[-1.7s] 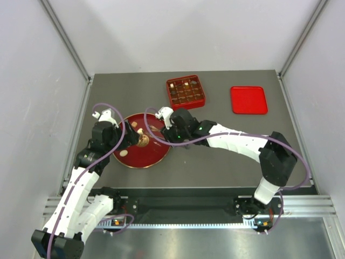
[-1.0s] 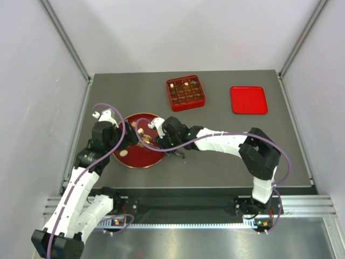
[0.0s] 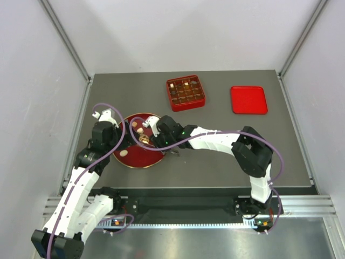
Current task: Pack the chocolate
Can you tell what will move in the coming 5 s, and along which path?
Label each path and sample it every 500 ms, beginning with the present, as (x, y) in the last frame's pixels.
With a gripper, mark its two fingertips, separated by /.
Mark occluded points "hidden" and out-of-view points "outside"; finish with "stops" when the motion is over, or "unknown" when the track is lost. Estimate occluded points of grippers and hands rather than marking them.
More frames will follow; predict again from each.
metal tongs: (158, 145) (164, 147) (159, 148) (154, 152) (149, 155) (147, 154) (158, 149) (169, 129) (190, 95) stops
white oval chocolate: (123, 153) (123, 153) (123, 153) (123, 153) (123, 153) (126, 152) (137, 143) (150, 119) (178, 83) (179, 88) (180, 92)
robot's left gripper: (122, 140)/(138, 135) (122, 140)/(138, 135) (122, 140)/(138, 135) (120, 138)/(135, 128) (102, 140)/(112, 125) (98, 142)/(107, 127) (103, 142)/(115, 130) (110, 142)/(123, 132) (122, 141)/(137, 134) stops
robot's right gripper: (157, 150)/(160, 145) (165, 151)/(168, 147) (158, 152)/(162, 147) (152, 159)/(156, 152) (148, 161)/(152, 153) (148, 158)/(150, 152) (156, 155)/(159, 150) (167, 137)/(170, 134) (188, 97)/(192, 95) (189, 101)/(194, 99) (189, 98)/(195, 96)

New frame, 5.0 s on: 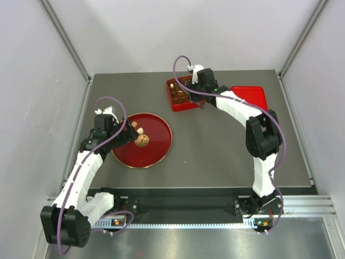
metal tongs: (190, 95) (167, 119) (160, 132) (159, 136) (161, 136) (181, 107) (201, 93) (199, 96) (192, 99) (174, 114) (162, 139)
white heart-shaped chocolate: (140, 131) (140, 131) (140, 131) (140, 131) (141, 130) (165, 95) (191, 79) (188, 88) (188, 90) hidden (188, 90)
robot's left gripper: (123, 141)/(138, 135) (116, 141)/(131, 134) stops
robot's right gripper: (188, 98)/(194, 96) (163, 122)/(168, 117) (159, 137)/(163, 132) (160, 143)/(164, 139) (161, 139)/(165, 135) (181, 109)/(186, 107) (199, 95)/(204, 94) (197, 99)/(203, 98) (196, 98)/(202, 96) (168, 127)/(173, 121) (159, 147)/(163, 141)

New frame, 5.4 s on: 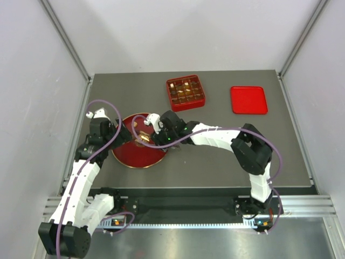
metal tongs: (156, 141) (155, 142) (173, 124) (192, 106) (203, 95) (200, 95) (196, 94) (184, 107) (162, 135) (150, 151) (151, 151)
brown milk chocolate: (134, 137) (134, 137) (156, 115) (179, 93) (194, 80) hidden hidden hidden hidden (195, 89) (195, 89)
robot's right gripper: (156, 148)/(160, 141) (155, 148)/(159, 142) (160, 145)/(163, 141) (182, 112)/(187, 109) (205, 100)/(210, 98) (203, 98)/(210, 96) (201, 94)/(208, 92) (166, 125)/(172, 120) (149, 149)/(154, 144) (146, 157)/(151, 152) (143, 153)/(147, 148)

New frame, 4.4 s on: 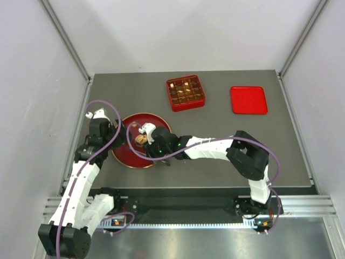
metal tongs: (149, 152) (151, 151) (152, 150) (173, 121) (187, 106) (186, 105) (177, 109) (161, 123) (154, 131) stops
round caramel chocolate: hidden hidden (136, 141) (157, 109) (173, 94) (174, 97) (174, 99) hidden (174, 99) stops
robot's right gripper: (147, 158)/(152, 153) (143, 153)/(148, 148) (149, 154)/(153, 151) (173, 121)/(177, 119) (185, 106)/(190, 104) (185, 108)/(192, 106) (181, 106)/(187, 103) (158, 130)/(163, 125) (152, 136)/(157, 132) stops

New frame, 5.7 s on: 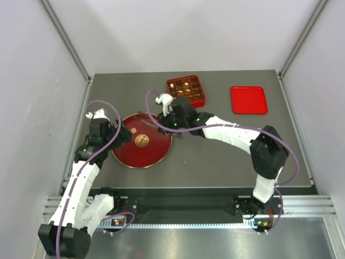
metal tongs: (160, 125) (154, 136) (153, 136) (154, 136) (162, 124) (187, 106) (193, 105) (191, 106) (164, 128) (149, 139) (146, 140)
square caramel chocolate: (134, 130) (134, 130) (135, 130) (136, 129) (144, 115) (172, 95) (182, 96) stops
robot's right gripper: (158, 130)/(163, 126) (154, 143)/(159, 138) (152, 141)/(156, 136) (153, 141)/(157, 137) (162, 127)/(166, 124) (188, 107)/(193, 105) (191, 107)/(198, 105) (190, 106)/(196, 103) (160, 134)/(165, 129) (148, 147)/(153, 141) (145, 146)/(150, 140)

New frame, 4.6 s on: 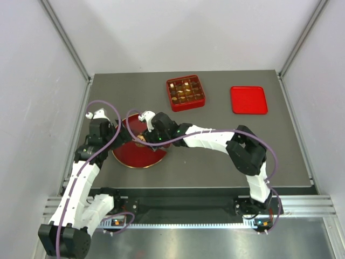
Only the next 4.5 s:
metal tongs: (147, 141) (146, 139) (148, 138) (152, 137) (174, 122) (201, 105) (201, 105) (203, 103) (219, 97) (220, 127)
dark chocolate: hidden hidden hidden (134, 129) (159, 111) (189, 92) (189, 94) stops
robot's right gripper: (147, 146)/(152, 141) (144, 145)/(149, 140) (145, 143)/(149, 139) (151, 142)/(154, 139) (175, 122)/(179, 119) (199, 107)/(204, 105) (200, 106)/(206, 105) (200, 104)/(206, 103) (216, 99)/(223, 99) (220, 133)/(227, 134)

